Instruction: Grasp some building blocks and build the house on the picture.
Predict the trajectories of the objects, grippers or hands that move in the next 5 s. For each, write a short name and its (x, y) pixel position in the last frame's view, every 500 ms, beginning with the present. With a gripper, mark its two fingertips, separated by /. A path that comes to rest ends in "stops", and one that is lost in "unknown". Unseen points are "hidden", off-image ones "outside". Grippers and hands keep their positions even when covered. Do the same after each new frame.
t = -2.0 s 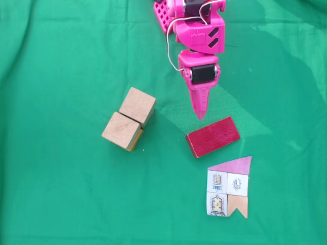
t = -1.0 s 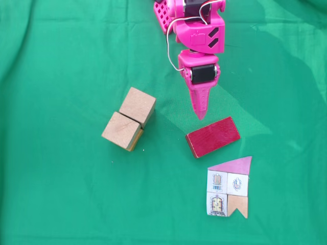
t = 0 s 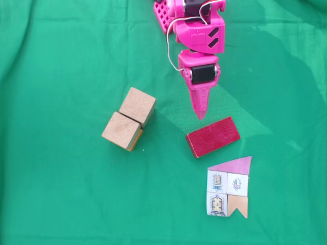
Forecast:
pink gripper: (200, 117)/(201, 119) (200, 116)/(202, 120) (201, 116)/(203, 120) (199, 117)/(205, 124) (198, 120)/(210, 130) (199, 124)/(218, 141) (201, 126)/(216, 147) (201, 127)/(214, 149) (201, 126)/(212, 150) (205, 127)/(217, 156) (207, 126)/(220, 156)

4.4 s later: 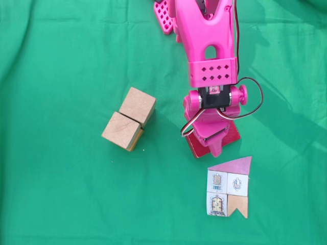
red wooden block: (213, 137) (213, 137) (213, 137) (212, 136) (211, 136) (210, 135) (213, 139) (212, 132) (215, 129) (211, 129) (208, 127)
pink gripper: (204, 127)/(216, 157) (207, 126)/(220, 154) (207, 128)/(220, 163) (206, 128)/(218, 160) (206, 128)/(216, 157) (205, 128)/(215, 154) (206, 131)/(217, 159) (205, 124)/(215, 152) (206, 120)/(219, 150) (200, 122)/(219, 148) (193, 123)/(221, 144)

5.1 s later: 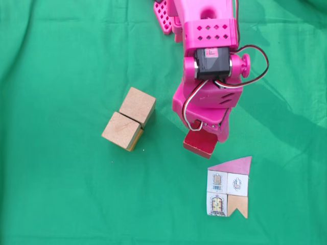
red wooden block: (206, 126) (190, 131) (180, 140) (159, 136) (146, 128) (145, 111) (135, 111) (132, 110) (127, 116) (124, 117) (123, 116)
pink gripper: (191, 124)/(223, 142) (173, 129)/(205, 146) (162, 136)/(196, 154) (140, 132)/(174, 150) (128, 123)/(160, 143) (127, 107)/(158, 128) (117, 106)/(146, 128) (115, 106)/(144, 127) (110, 113)/(140, 134) (107, 114)/(135, 135) (106, 113)/(134, 135)

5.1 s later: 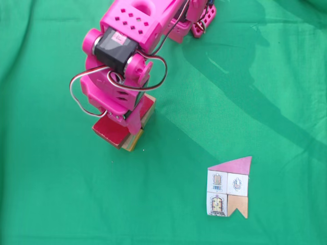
pink gripper: (106, 113)/(134, 135) (106, 113)/(135, 134) (106, 113)/(136, 133) (106, 112)/(137, 132) (106, 112)/(139, 133) (110, 109)/(144, 131) (128, 98)/(164, 115) (146, 87)/(184, 99) (169, 81)/(190, 84) (177, 81)/(187, 81) (176, 85)/(183, 84)

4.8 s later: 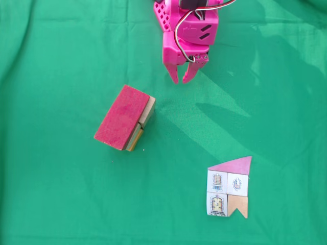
pink gripper: (176, 83)/(183, 83) (176, 88)/(183, 87) (176, 91)/(182, 91) (176, 92)/(182, 92) (177, 95)/(183, 96) (179, 100)/(183, 102) (182, 104)/(184, 107) stops

